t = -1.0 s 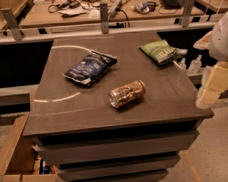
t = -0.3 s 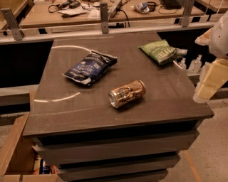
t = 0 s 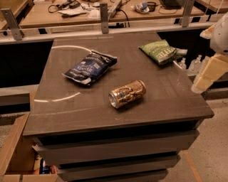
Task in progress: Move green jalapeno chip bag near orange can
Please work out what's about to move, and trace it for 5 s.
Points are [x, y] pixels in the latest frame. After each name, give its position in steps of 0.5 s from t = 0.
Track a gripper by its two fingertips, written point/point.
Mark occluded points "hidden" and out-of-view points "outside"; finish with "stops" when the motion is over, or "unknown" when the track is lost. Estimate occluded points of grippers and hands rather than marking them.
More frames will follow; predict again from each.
robot gripper: [196, 90]/[201, 35] [193, 75]/[202, 23] [191, 64]/[199, 15] [190, 63]/[199, 15] [186, 63]/[198, 16] [185, 65]/[194, 19] [183, 68]/[189, 24] [181, 69]/[182, 27] [176, 67]/[176, 31] [172, 59]/[172, 43] [170, 54]/[170, 48]

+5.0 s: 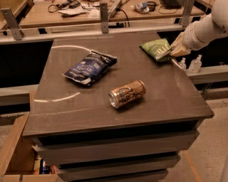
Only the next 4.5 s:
green jalapeno chip bag: [158, 50] [153, 52] [148, 58] [147, 63] [148, 66] [149, 68] [150, 69] stops
robot gripper: [170, 54]/[170, 48] [164, 54]/[164, 48] [157, 59]/[158, 53] [156, 65]/[156, 58] [156, 68]/[157, 61] [156, 71]/[157, 64] [156, 73]/[157, 65] [159, 84]/[161, 55] [160, 87]/[164, 48] [174, 77]/[186, 36]

